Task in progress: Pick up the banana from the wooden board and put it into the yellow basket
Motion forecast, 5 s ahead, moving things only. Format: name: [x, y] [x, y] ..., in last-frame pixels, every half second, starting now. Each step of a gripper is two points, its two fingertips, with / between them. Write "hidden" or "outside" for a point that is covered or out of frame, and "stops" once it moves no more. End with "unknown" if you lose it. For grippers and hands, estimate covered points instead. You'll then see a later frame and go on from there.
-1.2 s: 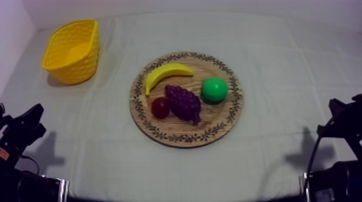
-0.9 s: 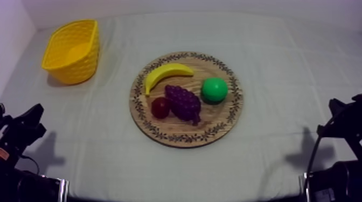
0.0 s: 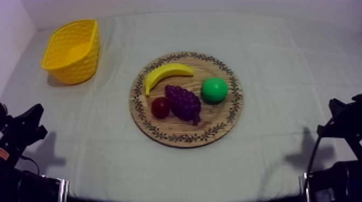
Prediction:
robot's left gripper: [42, 108]/[42, 108] [41, 104]/[41, 104] [40, 55]/[40, 55] [69, 14]/[70, 14] [112, 14]/[112, 14] [132, 40]/[132, 40] [140, 54]/[141, 55] [136, 48]/[152, 69] [141, 53]/[156, 73] [148, 60]/[163, 76] [154, 65]/[170, 79]

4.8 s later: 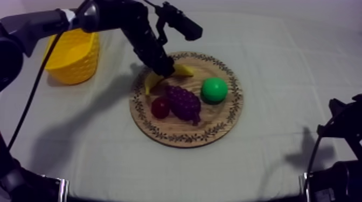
yellow banana: [166, 73] [166, 73] [166, 75] [148, 41] [107, 23] [76, 31] hidden hidden hidden hidden hidden
robot's left gripper: [153, 62]/[169, 77] [155, 68]/[170, 80] [158, 74]/[168, 82] [148, 52]/[159, 60] [93, 18]/[105, 23] [65, 35]/[76, 37] [63, 44]/[75, 46] [63, 43]/[76, 44] [63, 33]/[66, 33] [43, 78]/[43, 78] [41, 113]/[41, 113]

